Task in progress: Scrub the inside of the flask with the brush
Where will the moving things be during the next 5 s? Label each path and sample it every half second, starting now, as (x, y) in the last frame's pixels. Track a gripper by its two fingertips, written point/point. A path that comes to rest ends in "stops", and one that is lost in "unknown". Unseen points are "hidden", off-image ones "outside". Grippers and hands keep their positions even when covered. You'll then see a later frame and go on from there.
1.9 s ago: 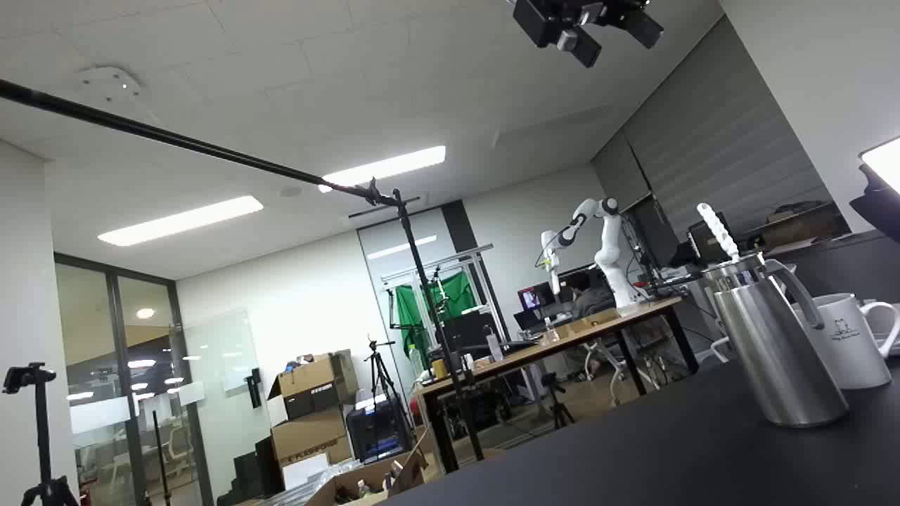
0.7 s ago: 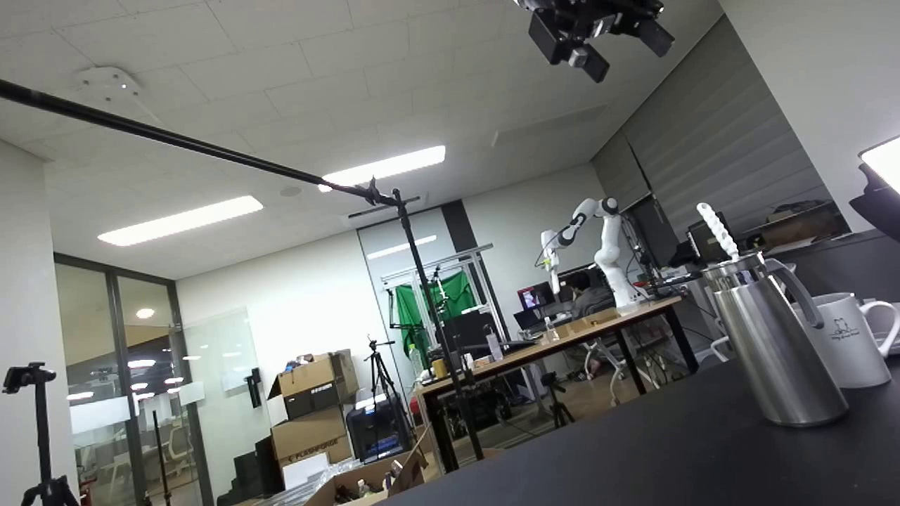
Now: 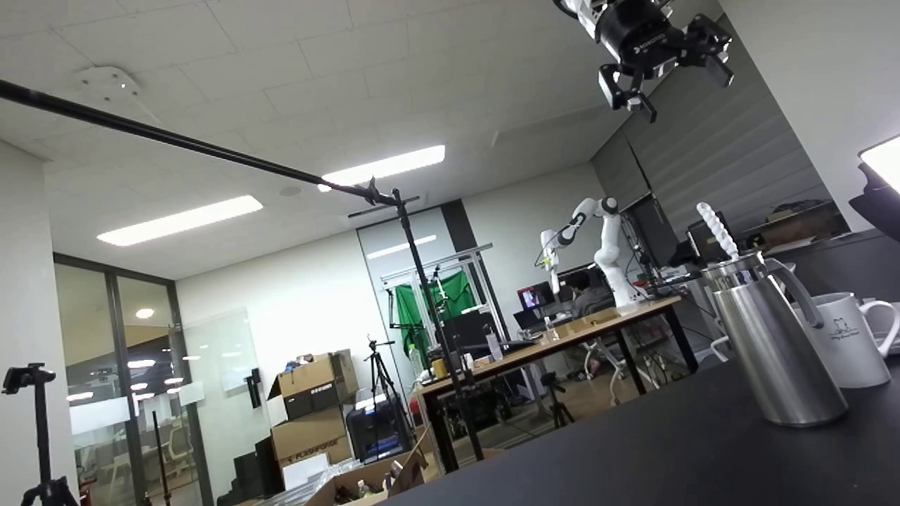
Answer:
white twisted-handle brush: (757, 305) (757, 305) (757, 305) (757, 305) (757, 305) (757, 305) (757, 305) (757, 305) (753, 301) (730, 274) (706, 247)
gripper: (726, 86)/(658, 119) (723, 99)/(654, 131) (722, 99)/(653, 131) (729, 108)/(661, 144) (716, 156)/(662, 186) (703, 187)/(662, 211) (718, 201)/(680, 228) (725, 217)/(703, 235) (712, 219)/(706, 224) (690, 197)/(683, 203) (660, 164)/(652, 170)

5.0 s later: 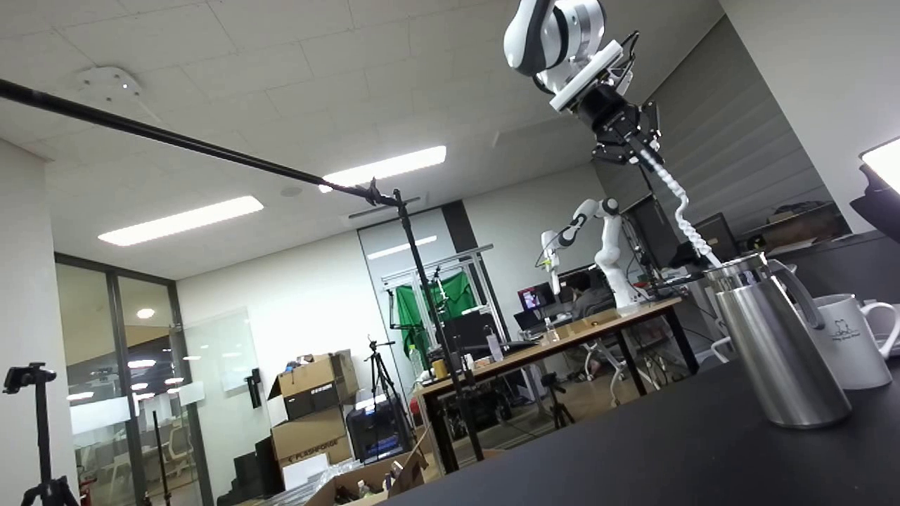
stainless steel flask: (778, 342) (778, 342) (778, 342) (778, 342) (788, 342) (791, 341) (794, 341) (796, 340) (796, 340) (818, 338) (839, 336)
white twisted-handle brush: (706, 247) (735, 275) (743, 286) (712, 245) (759, 282) (766, 288) (766, 288) (764, 286) (738, 255) (772, 272) (776, 252)
gripper: (660, 164)/(652, 170) (688, 181)/(680, 186) (704, 211)/(695, 215) (676, 153)/(667, 158) (729, 205)/(719, 210) (697, 166)/(688, 171) (708, 157)/(699, 163) (725, 201)/(715, 207) (691, 143)/(683, 148) (740, 203)/(731, 208) (714, 145)/(706, 151)

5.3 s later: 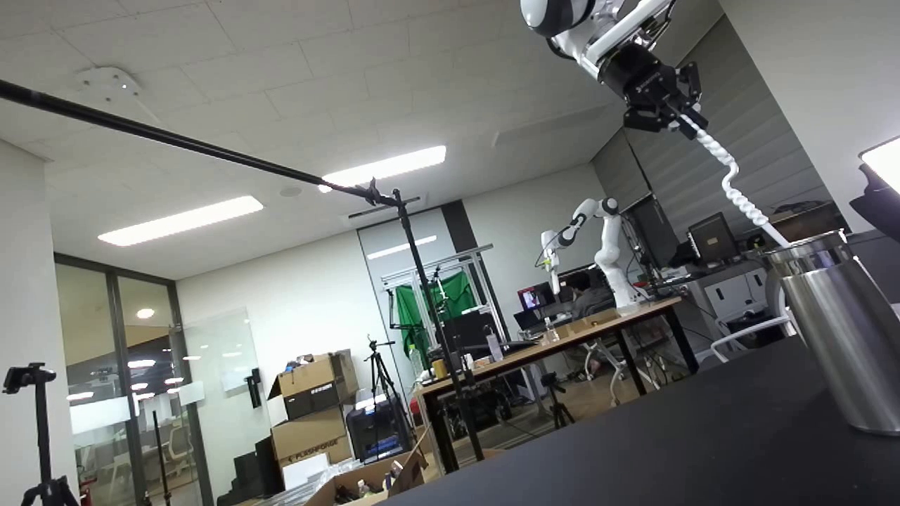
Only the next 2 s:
white twisted-handle brush: (766, 228) (785, 279) (774, 279) (762, 250) (810, 281)
gripper: (704, 130)/(695, 136) (736, 194)/(726, 199) (730, 197)/(720, 202) (705, 154)/(693, 160) (721, 129)/(680, 151)

